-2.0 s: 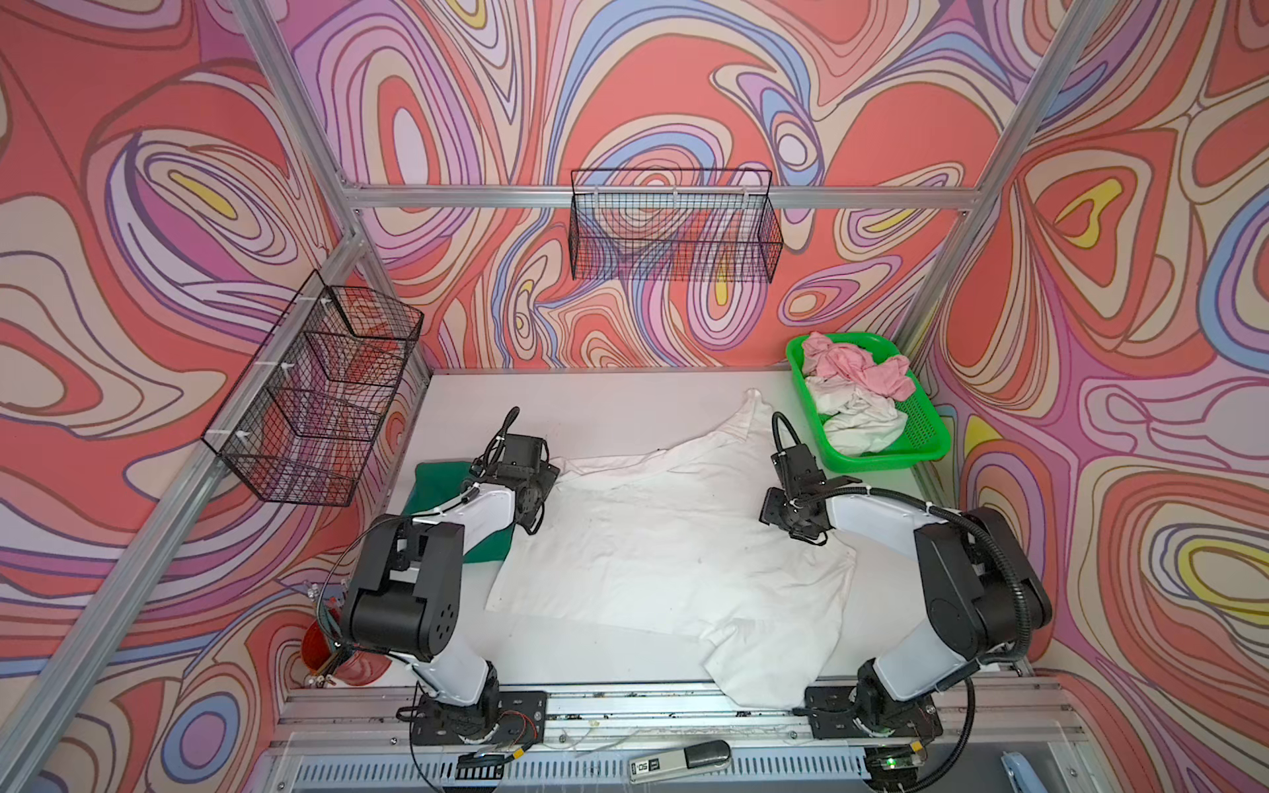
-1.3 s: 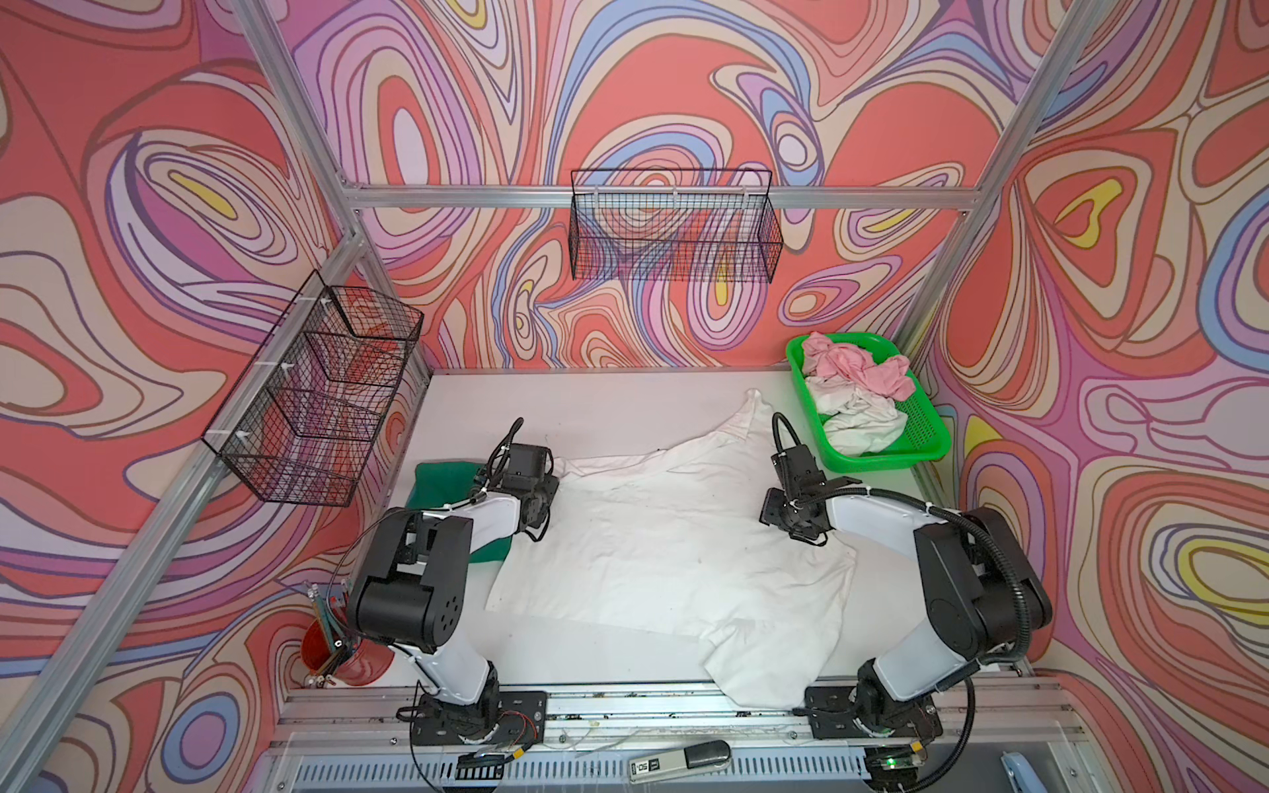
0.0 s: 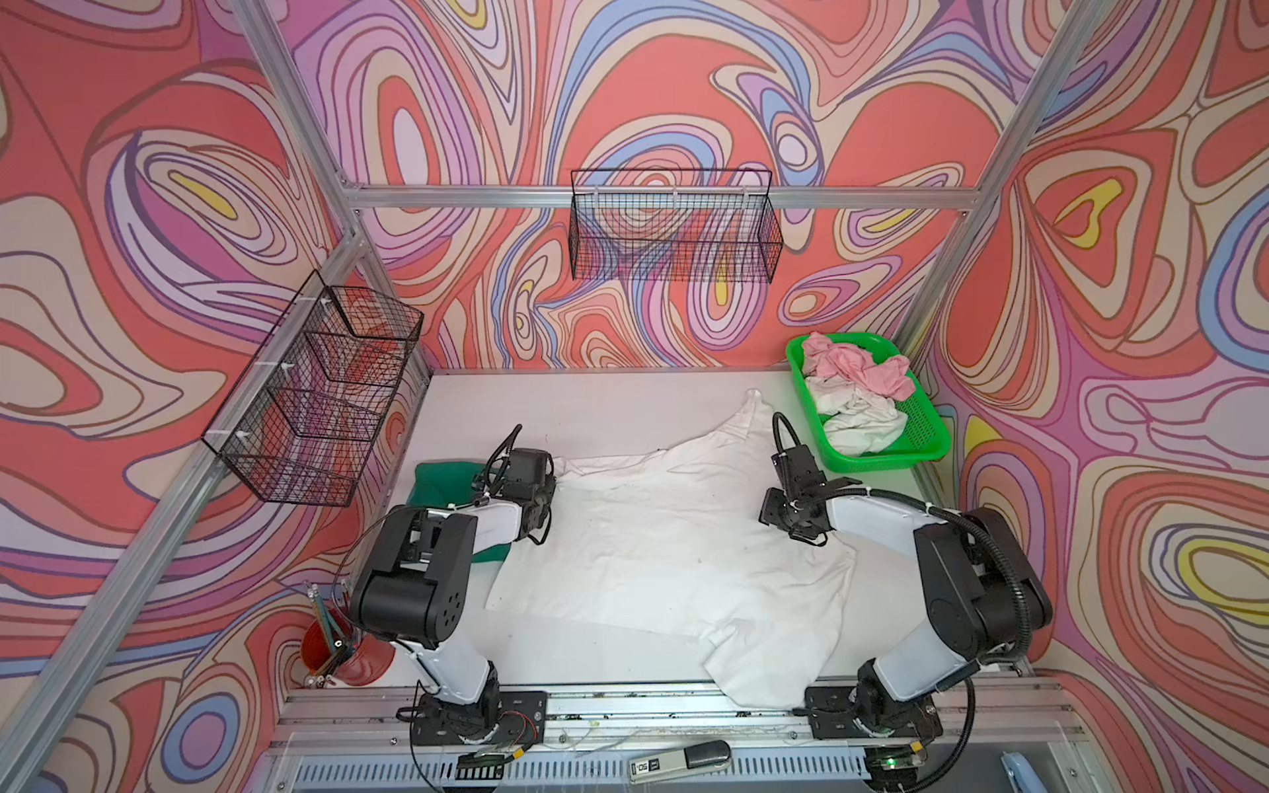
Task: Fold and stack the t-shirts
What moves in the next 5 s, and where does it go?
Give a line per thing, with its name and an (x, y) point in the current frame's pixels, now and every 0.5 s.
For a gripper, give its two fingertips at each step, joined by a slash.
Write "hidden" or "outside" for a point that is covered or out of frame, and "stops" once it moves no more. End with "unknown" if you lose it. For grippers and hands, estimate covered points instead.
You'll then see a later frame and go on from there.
robot's left gripper: (540, 496)/(543, 483) (543, 489)/(543, 489) (538, 473)/(539, 473) (540, 415)/(540, 414) (539, 396)/(540, 396) (523, 387)/(551, 367) (534, 441)/(570, 413) (557, 504)/(594, 478) (560, 526)/(597, 499) stops
robot's right gripper: (765, 513)/(792, 522) (765, 513)/(791, 522) (765, 513)/(791, 522) (764, 514)/(791, 522) (764, 515)/(791, 523) (761, 508)/(789, 517) (760, 450)/(787, 462) (727, 426)/(746, 437) (736, 426)/(753, 434) (727, 421)/(739, 426) (710, 392)/(722, 398)

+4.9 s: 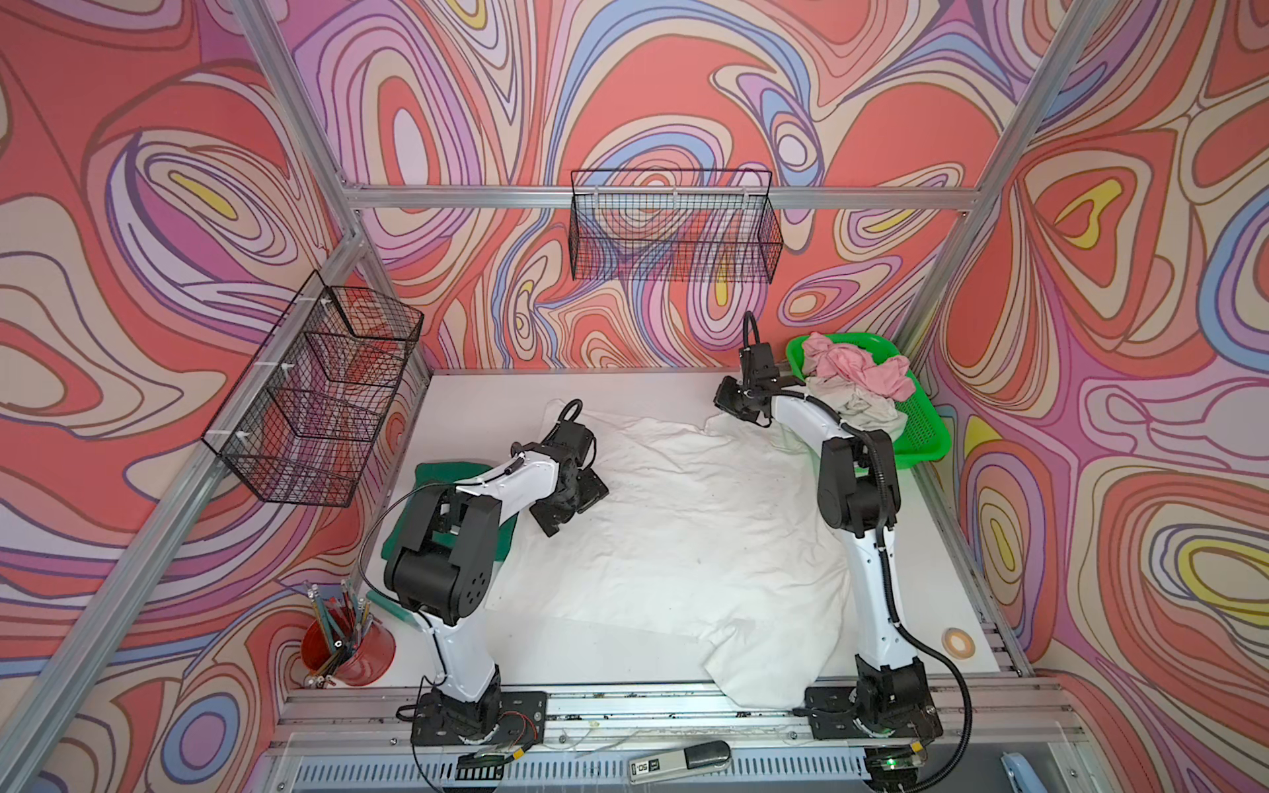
robot's right gripper: (715, 399)/(725, 405) (723, 388)/(743, 399) (812, 455)/(836, 468) (782, 501)/(797, 509) (752, 493)/(777, 499) (782, 476)/(793, 480) (761, 463)/(761, 463) (770, 476)/(786, 481) (781, 531)/(794, 537) (819, 544)/(829, 552) (835, 553)/(844, 563)

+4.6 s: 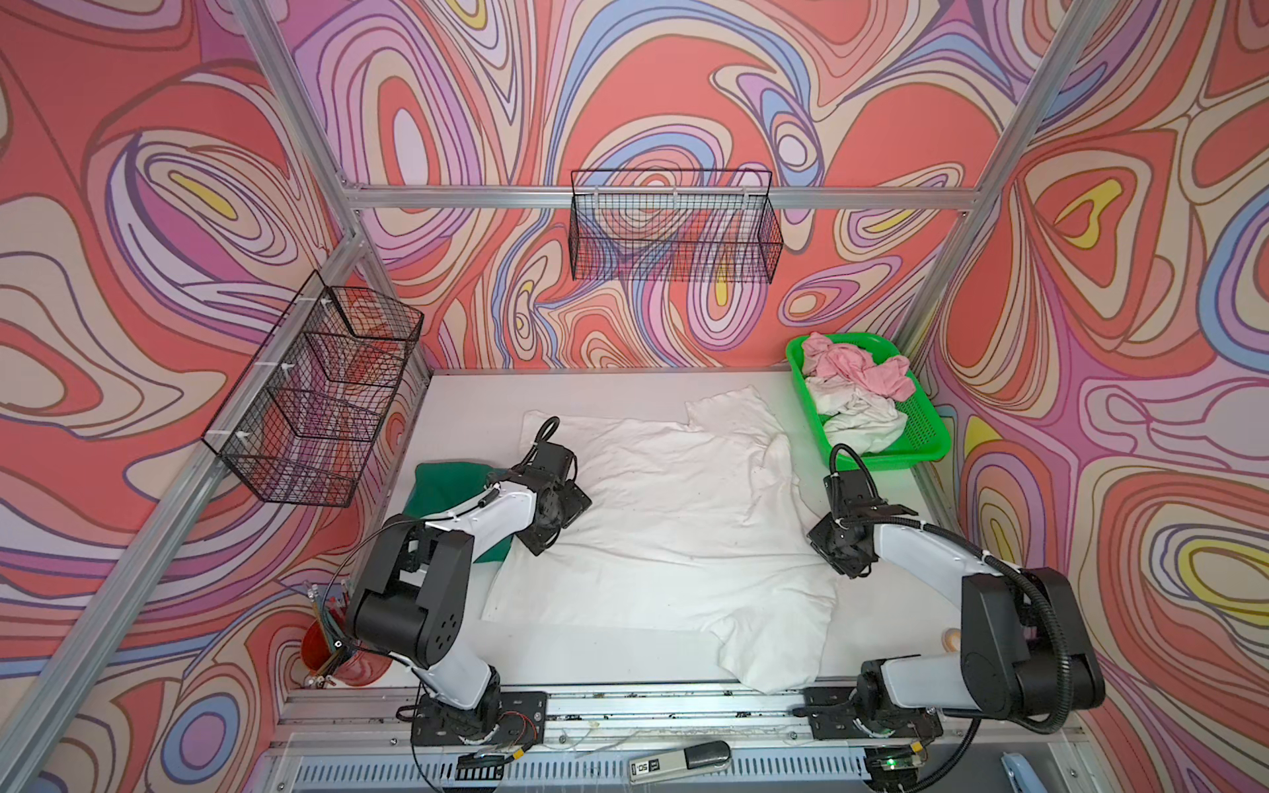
robot's left gripper: (545, 540)/(579, 508) (545, 540)/(579, 508) (545, 540)/(579, 508) (545, 540)/(579, 508) (545, 540)/(579, 508) (546, 540)/(581, 507) (555, 517)/(590, 483) (552, 527)/(588, 494) (557, 556)/(593, 521) (562, 578)/(598, 541) (542, 488)/(576, 451)
robot's right gripper: (822, 549)/(832, 558) (836, 532)/(845, 543) (800, 483)/(806, 492) (796, 492)/(803, 499) (803, 491)/(811, 498) (821, 482)/(831, 490) (756, 450)/(775, 461) (746, 500)/(766, 510) (773, 491)/(794, 499) (762, 474)/(790, 483) (741, 379)/(771, 388)

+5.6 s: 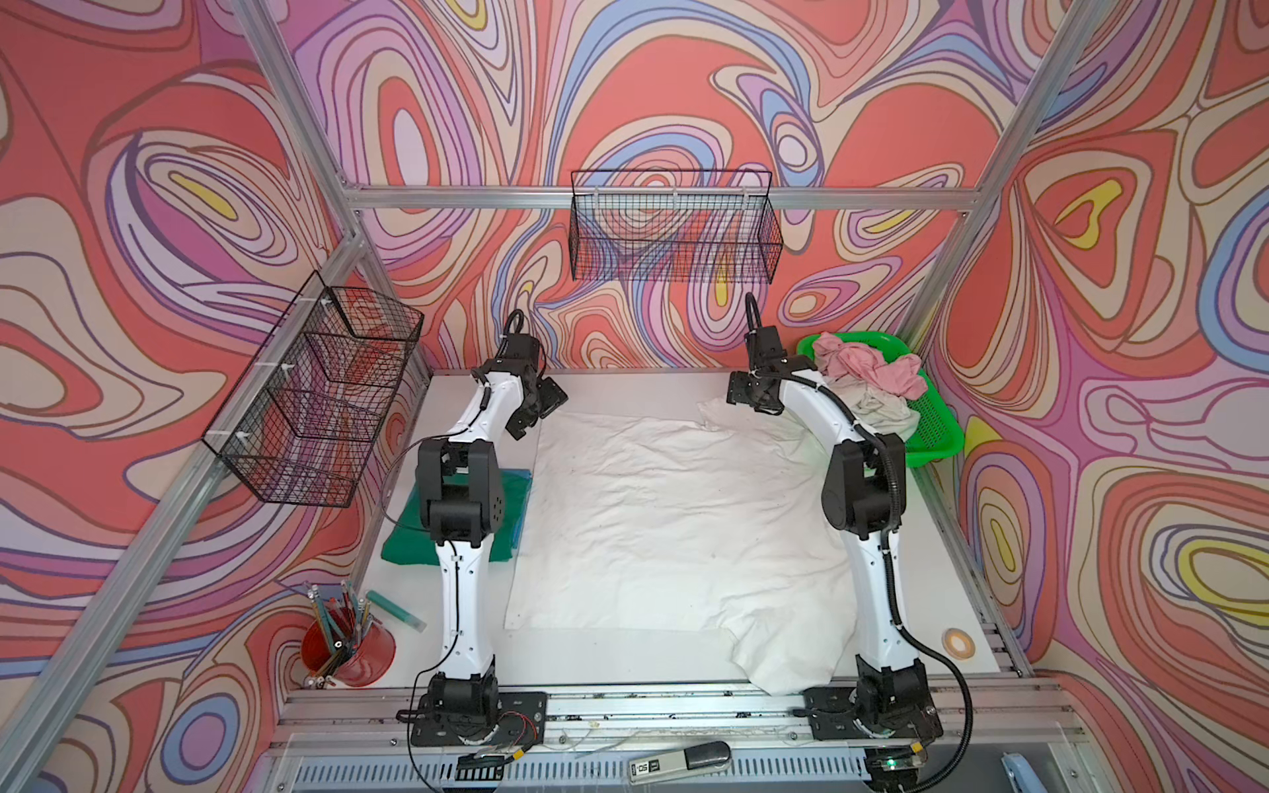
robot's left gripper: (527, 428)/(558, 402) (542, 420)/(563, 405) (539, 418)/(563, 403) (539, 415)/(556, 408) (554, 412)/(554, 412) (553, 418)/(554, 417) (556, 417)/(557, 416) (556, 412)/(556, 412) (553, 405)/(554, 405) (549, 410)/(550, 409) (543, 426)/(544, 426)
robot's right gripper: (733, 394)/(763, 398) (731, 402)/(761, 406) (729, 395)/(758, 399) (727, 392)/(755, 397) (730, 388)/(759, 394) (744, 389)/(774, 395) (744, 395)/(770, 398) (754, 396)/(754, 396) (761, 403)/(761, 403) (774, 394)/(774, 394) (787, 411)/(787, 411)

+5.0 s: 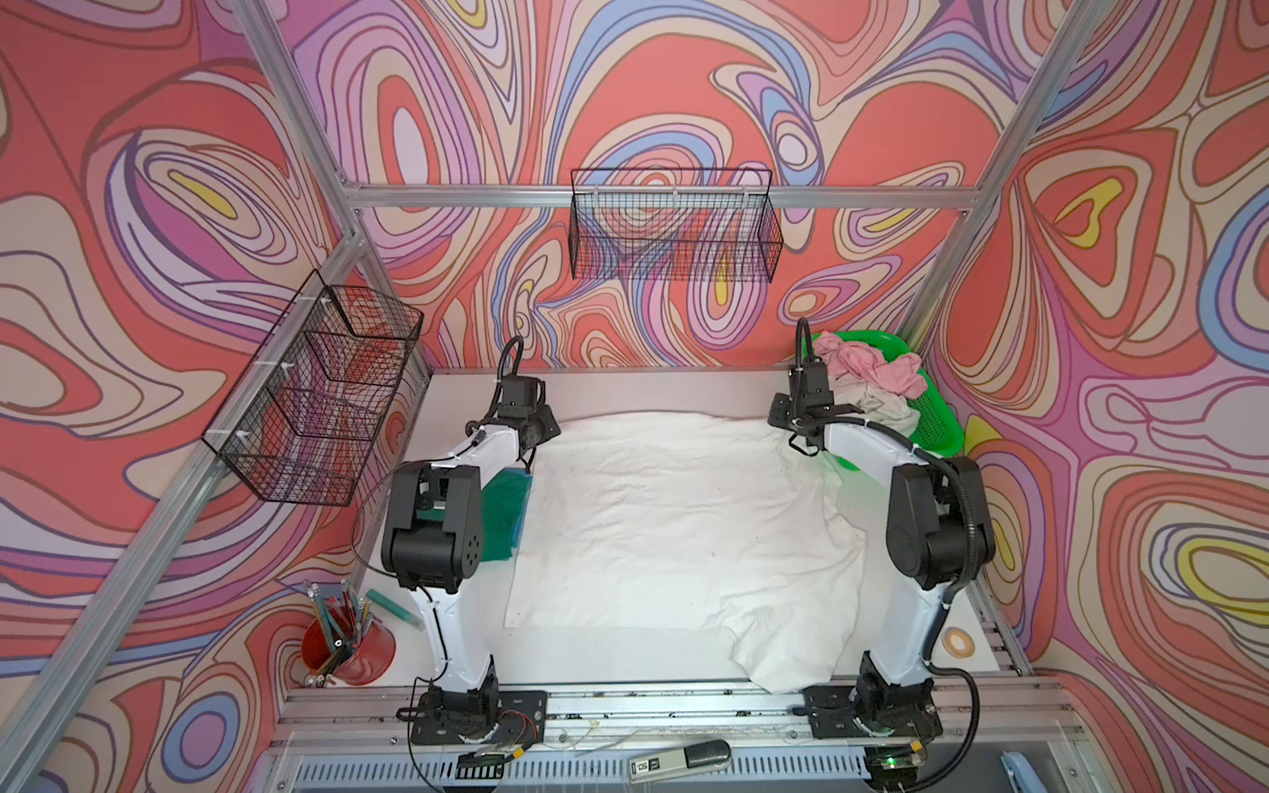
robot's left gripper: (543, 426)/(544, 426) (537, 449)/(538, 448) (536, 459)/(537, 458) (537, 474)/(538, 473) (533, 480)/(541, 472) (513, 472)/(539, 436) (495, 488)/(527, 450) (487, 509)/(526, 475) stops
robot's right gripper: (787, 411)/(787, 411) (797, 441)/(797, 441) (795, 466)/(795, 466) (799, 491)/(799, 491) (800, 507)/(800, 507) (793, 470)/(819, 482) (783, 465)/(805, 473) (780, 476)/(788, 479) (811, 471)/(835, 481) (810, 497)/(828, 509) (806, 494)/(806, 494)

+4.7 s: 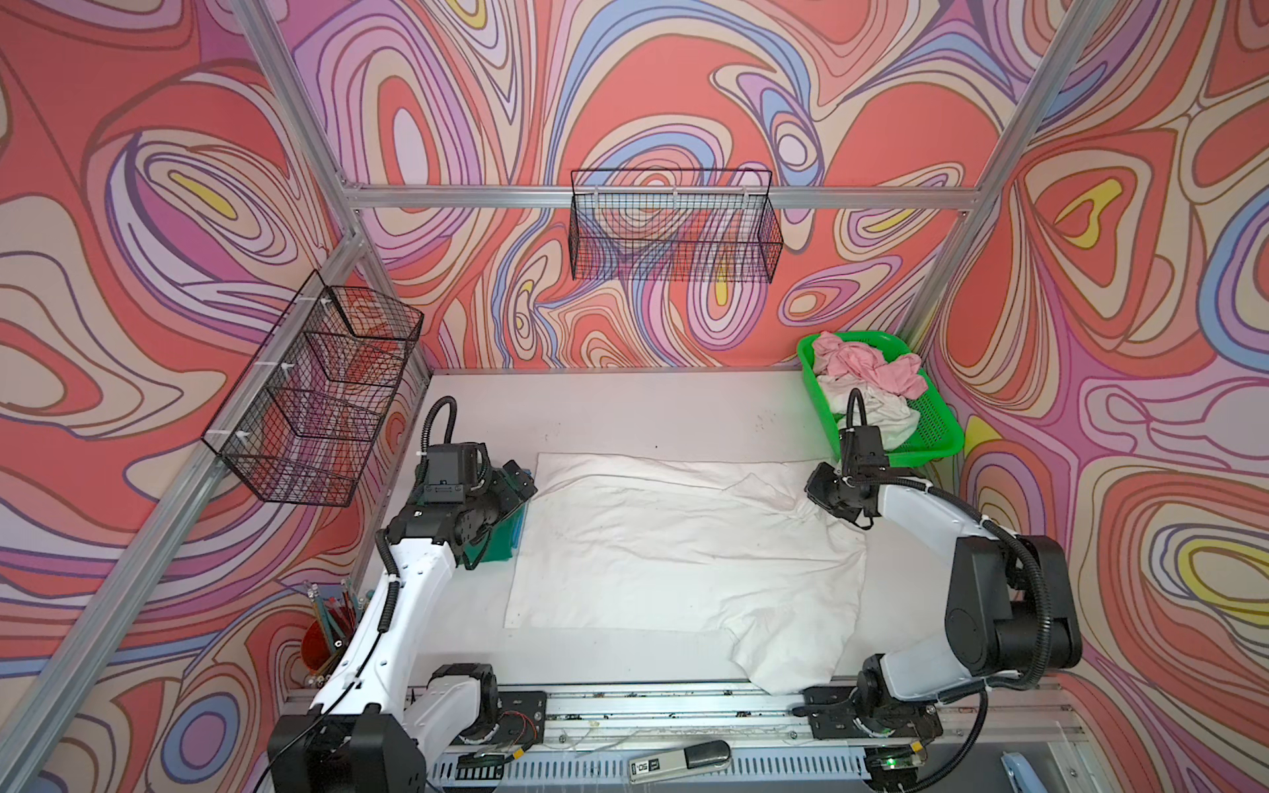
robot's right gripper: (810, 492)/(817, 497) (792, 500)/(792, 500) (788, 542)/(807, 549) (753, 481)/(775, 488) (752, 485)/(756, 486) (755, 489)/(755, 489) (741, 515)/(741, 515) (738, 539)/(746, 537) (754, 553)/(775, 553) (760, 554)/(776, 558) (771, 554)/(772, 554)

